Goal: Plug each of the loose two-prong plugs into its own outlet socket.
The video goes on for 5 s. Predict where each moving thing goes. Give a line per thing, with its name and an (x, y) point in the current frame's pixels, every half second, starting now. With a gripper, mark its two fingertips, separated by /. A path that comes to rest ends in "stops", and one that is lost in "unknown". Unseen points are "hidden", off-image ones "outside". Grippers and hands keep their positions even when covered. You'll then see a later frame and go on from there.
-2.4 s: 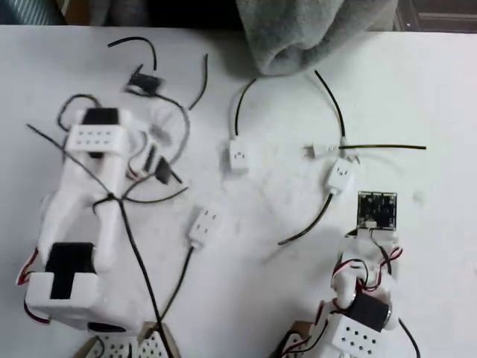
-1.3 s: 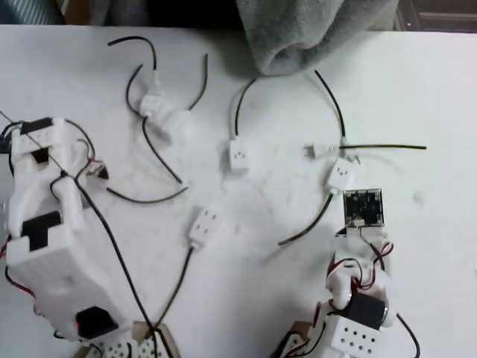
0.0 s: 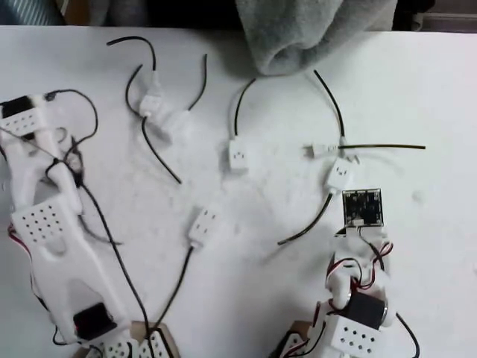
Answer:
white two-prong plug with short black cord: (81, 216) (60, 205) (54, 192) (59, 194) (61, 187) (62, 179) (125, 209) (190, 215) (219, 204) (228, 204) (231, 204)
left gripper: (62, 181)/(80, 186) (56, 181)/(72, 187) (51, 168)/(67, 173) (56, 170)/(72, 176) (59, 163)/(76, 169) (63, 154)/(80, 160) (128, 181)/(145, 189) (189, 183)/(207, 193) (219, 174)/(240, 186) (224, 173)/(246, 185) (227, 175)/(249, 186)
right gripper: (348, 226)/(356, 227) (348, 226)/(356, 227) (348, 226)/(356, 227) (348, 226)/(356, 227) (348, 226)/(356, 227) (348, 226)/(356, 227) (348, 226)/(356, 227) (348, 226)/(356, 227) (349, 225)/(356, 226) (352, 220)/(359, 222) (321, 176)/(329, 175)

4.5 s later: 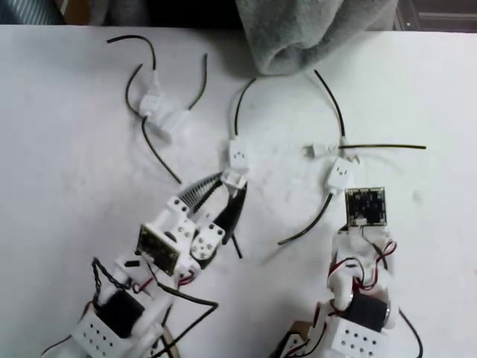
white two-prong plug with short black cord: (228, 204) (231, 204) (253, 226) (251, 228) (249, 229) (240, 221) (230, 211) (231, 210) (232, 209) (233, 207) (237, 207)
left gripper: (224, 173)/(246, 185) (227, 175)/(249, 186) (257, 196)/(273, 211) (260, 197)/(275, 214) (263, 198)/(277, 216) (251, 190)/(268, 205) (236, 179)/(256, 189) (237, 178)/(256, 190) (238, 178)/(257, 191) stops
right gripper: (352, 220)/(359, 222) (321, 176)/(329, 175) (259, 205)/(265, 201) (279, 189)/(285, 185) (299, 173)/(306, 170) (303, 178)/(310, 176) (303, 189)/(311, 186) (305, 195)/(312, 193) (306, 201)/(313, 199) (307, 207)/(315, 205) (306, 208)/(314, 206)

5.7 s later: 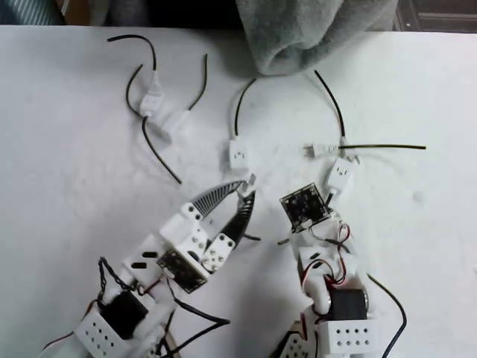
white two-prong plug with short black cord: (241, 206) (241, 212) (235, 228) (221, 246) (195, 246) (187, 247) (211, 260) (210, 269) (202, 277) (198, 279) (196, 279)
left gripper: (244, 181)/(254, 192) (247, 190)/(256, 199) (237, 210)/(247, 220) (219, 231)/(229, 242) (190, 223)/(200, 234) (184, 218)/(194, 230) (211, 238)/(220, 250) (220, 243)/(229, 254) (215, 247)/(225, 259) (212, 247)/(222, 259) (210, 247)/(221, 259)
right gripper: (306, 210)/(313, 207) (308, 210)/(315, 207) (317, 206)/(325, 205) (326, 204)/(333, 203) (328, 204)/(335, 203) (328, 204)/(335, 203) (340, 205)/(347, 205) (351, 204)/(359, 205) stops

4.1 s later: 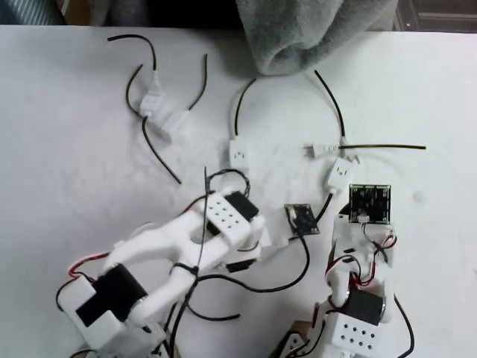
white two-prong plug with short black cord: (200, 279) (197, 279) (195, 280) (194, 284) (194, 282) (195, 292) (201, 295) (206, 298) (173, 273) (114, 231) (73, 223)
white outlet socket with long black cord: (189, 255) (189, 255) (189, 255) (189, 255) (189, 255) (189, 255) (188, 254) (187, 254) (184, 248) (178, 239) (174, 234)
left gripper: (214, 248)/(224, 260) (212, 247)/(222, 259) (210, 247)/(220, 259) (205, 251)/(215, 263) (206, 249)/(217, 261) (214, 261)/(224, 273) (219, 264)/(229, 277) (224, 268)/(233, 280) (187, 243)/(197, 255) (123, 200)/(135, 211) (77, 194)/(89, 204)
right gripper: (353, 204)/(361, 205) (353, 204)/(361, 205) (353, 204)/(361, 205) (353, 204)/(361, 205) (353, 204)/(361, 205) (353, 204)/(361, 205) (384, 200)/(391, 200) (415, 195)/(422, 196) (409, 196)/(417, 197) (379, 201)/(387, 202) (361, 204)/(368, 205)

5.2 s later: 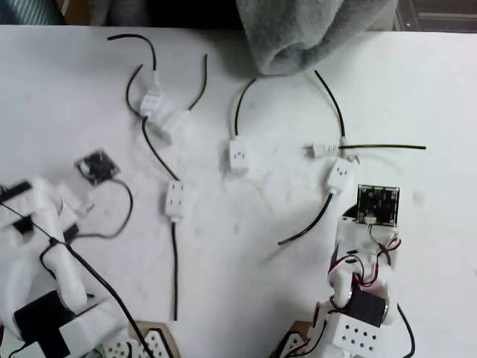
white two-prong plug with short black cord: (68, 242) (68, 257) (69, 260) (85, 263) (70, 246) (63, 240) (62, 243) (61, 252) (60, 259) (57, 249) (24, 246)
left gripper: (70, 213)/(81, 225) (72, 230)/(83, 241) (72, 231)/(83, 242) (92, 230)/(104, 240) (76, 217)/(88, 227) (69, 213)/(80, 225) (79, 213)/(92, 224) (81, 217)/(94, 227) (83, 221)/(95, 231) (78, 213)/(91, 223) (28, 212)/(40, 222)
right gripper: (360, 204)/(367, 205) (354, 204)/(361, 204) (353, 204)/(360, 204) stops

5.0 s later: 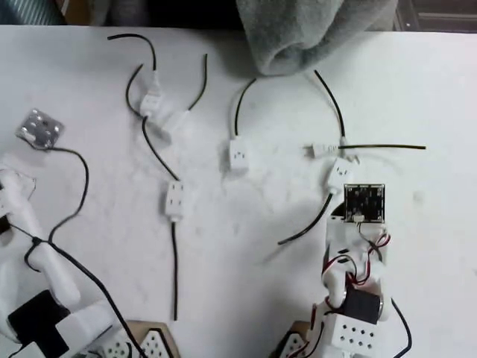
white two-prong plug with short black cord: (24, 246) (41, 257) (81, 263) (98, 260) (98, 260) (95, 261) (91, 261) (88, 260) (68, 248) (63, 246) (67, 243)
left gripper: (28, 212)/(40, 222) (61, 219)/(74, 227) (107, 230)/(124, 243) (89, 227)/(112, 243) (95, 232)/(116, 245) (98, 234)/(119, 249) (103, 236)/(122, 252) (103, 235)/(116, 248) (77, 212)/(90, 222) (76, 210)/(92, 222) (80, 213)/(97, 225)

